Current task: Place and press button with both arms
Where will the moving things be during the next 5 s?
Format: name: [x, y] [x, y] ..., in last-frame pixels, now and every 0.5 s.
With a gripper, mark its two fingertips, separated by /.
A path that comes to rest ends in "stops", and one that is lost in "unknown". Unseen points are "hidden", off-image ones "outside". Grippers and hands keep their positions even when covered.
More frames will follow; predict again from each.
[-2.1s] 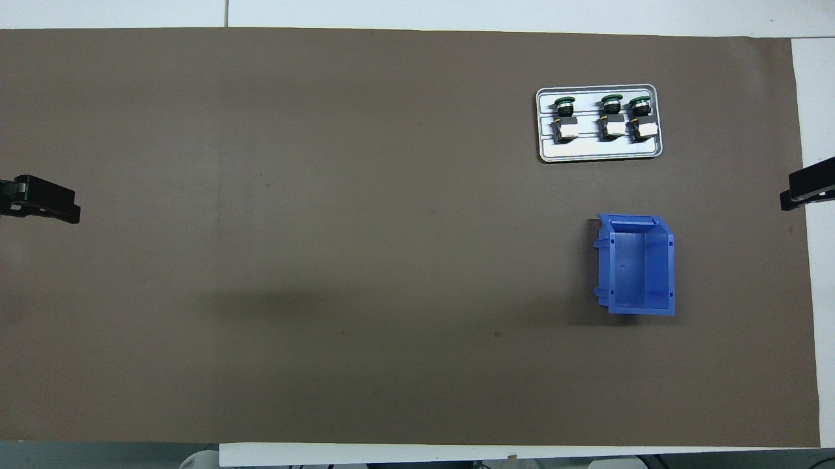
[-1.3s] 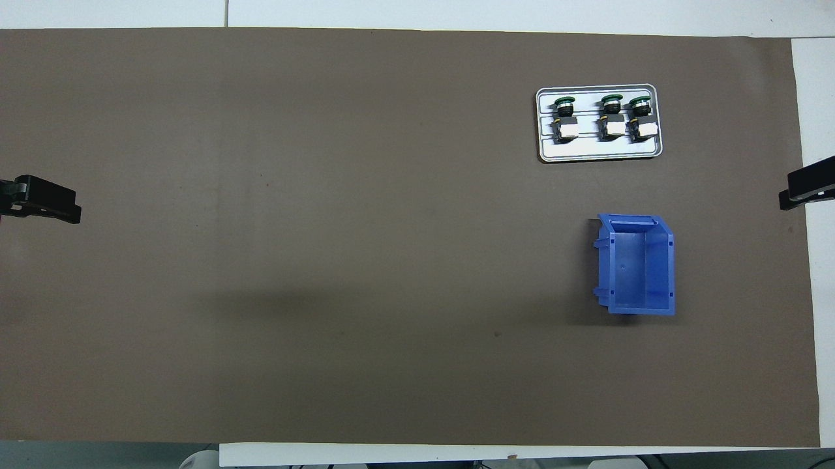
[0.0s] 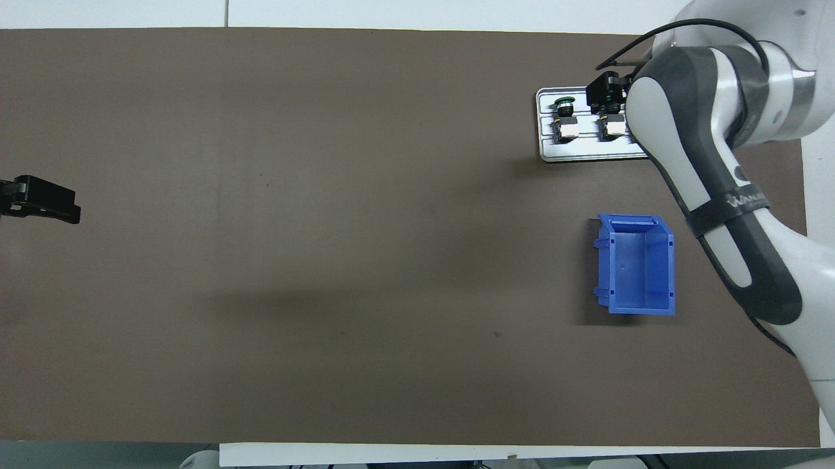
robot's right gripper: [647, 107]/[593, 109] [605, 115]/[559, 118] [589, 124]/[547, 127] [583, 129]/[545, 132] [579, 130]/[556, 132] [580, 132]/[560, 133] [529, 161]/[507, 156] [436, 214]/[422, 198] [383, 234]/[382, 215] [372, 237]/[372, 218] [374, 229]/[373, 181]

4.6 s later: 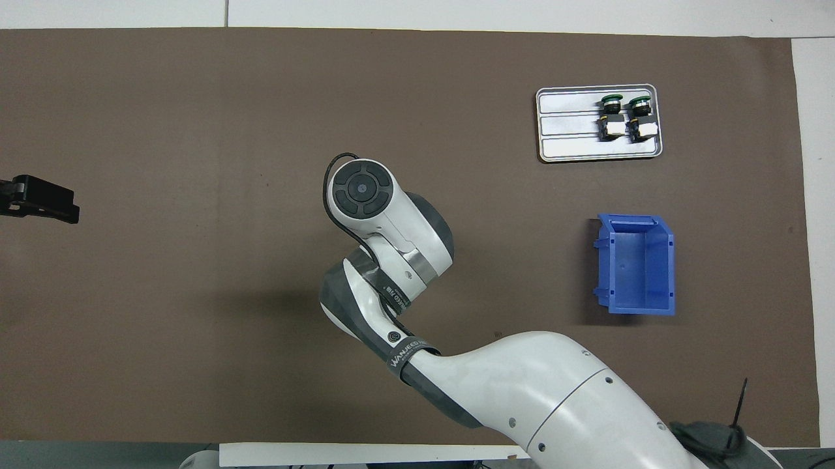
robot's left gripper: [68, 214]/outside [68, 214]/outside [69, 213]/outside [109, 208]/[35, 224] [217, 200]/[158, 233] [296, 191]/[262, 238] [349, 191]/[332, 239] [375, 182]/[367, 229] [380, 181]/[377, 226] [382, 191]/[381, 235] [383, 201]/[382, 233]
robot's right gripper: [371, 239]/[371, 213] [396, 215]/[391, 165] [554, 175]/[522, 126] [707, 173]/[650, 139] outside/[776, 171] outside/[776, 196] outside/[772, 203] stops

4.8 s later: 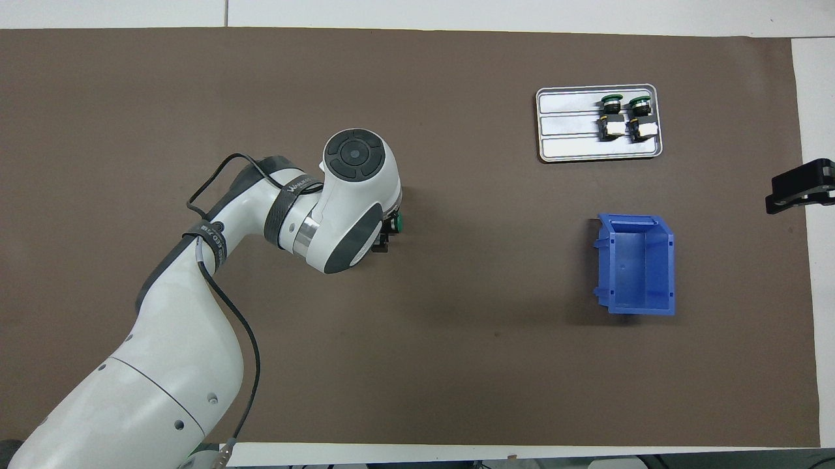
green push button: [382, 224] [382, 222] [379, 217] [358, 186] [364, 190] [365, 191] [358, 190] [355, 202] [349, 208] [343, 214] [359, 223]
robot's left gripper: [383, 196]/[382, 237] [386, 207]/[386, 228] [385, 206]/[384, 222] [362, 176]/[362, 193] [367, 181]/[366, 198] [370, 183]/[368, 200] [363, 180]/[361, 198] [360, 192]/[359, 209] [339, 194]/[339, 211] [343, 204]/[344, 221] [362, 212]/[362, 229]

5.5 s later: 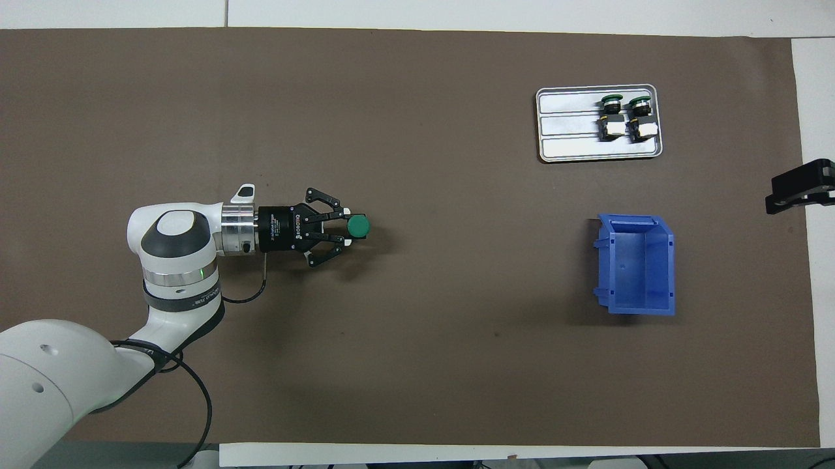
green push button: [357, 227] [358, 229] [362, 230] [365, 232] [363, 231] [355, 224] [348, 215] [345, 208] stops
robot's left gripper: [361, 215]/[362, 232] [361, 218]/[362, 235] [364, 219]/[365, 236] [366, 220]/[367, 237] [367, 219]/[368, 238] [363, 214]/[365, 238] [356, 200]/[358, 247] [353, 194]/[357, 242] [351, 184]/[354, 233] [334, 176]/[330, 229] [312, 172]/[298, 224]

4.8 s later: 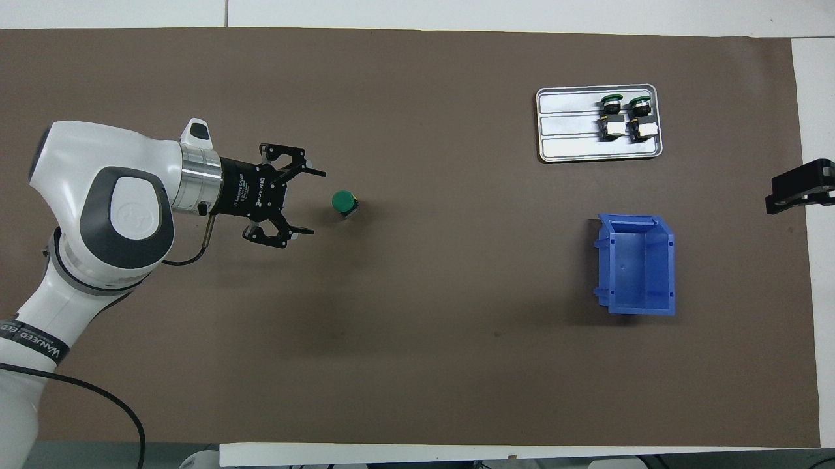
robot's left gripper: [321, 173]/[311, 226] [305, 169]/[284, 219] [295, 166]/[259, 208] [296, 170]/[251, 199] [327, 183]/[305, 194] [337, 194]/[334, 195] [338, 196]/[337, 196] [339, 197]/[339, 197] [339, 198]/[339, 198] [343, 189]/[331, 195] [308, 161]/[266, 179]
robot's right gripper: outside/[774, 205] outside/[774, 205] outside/[774, 205] outside/[774, 205] outside/[774, 205] outside/[774, 205] outside/[774, 205] outside/[774, 205] outside/[774, 205] outside/[773, 208] [829, 207]/[755, 207]

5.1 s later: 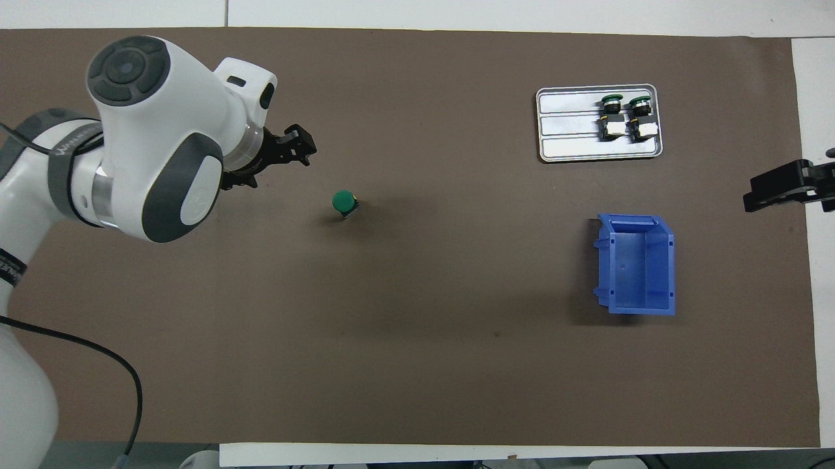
robot's left gripper: [300, 159]/[254, 179] [191, 166]/[135, 180] [119, 186]/[59, 200] [84, 200]/[14, 209] [79, 205]/[8, 214] [67, 207]/outside stops
robot's right gripper: [822, 202]/[749, 203] [637, 197]/[569, 182] [419, 221]/[374, 187] [366, 217]/[331, 181] [361, 222]/[328, 189] [356, 217]/[330, 191] [351, 213]/[340, 201] [423, 189]/[405, 180] [574, 228]/[553, 226] [649, 235]/[630, 238] [652, 248]/[634, 250]

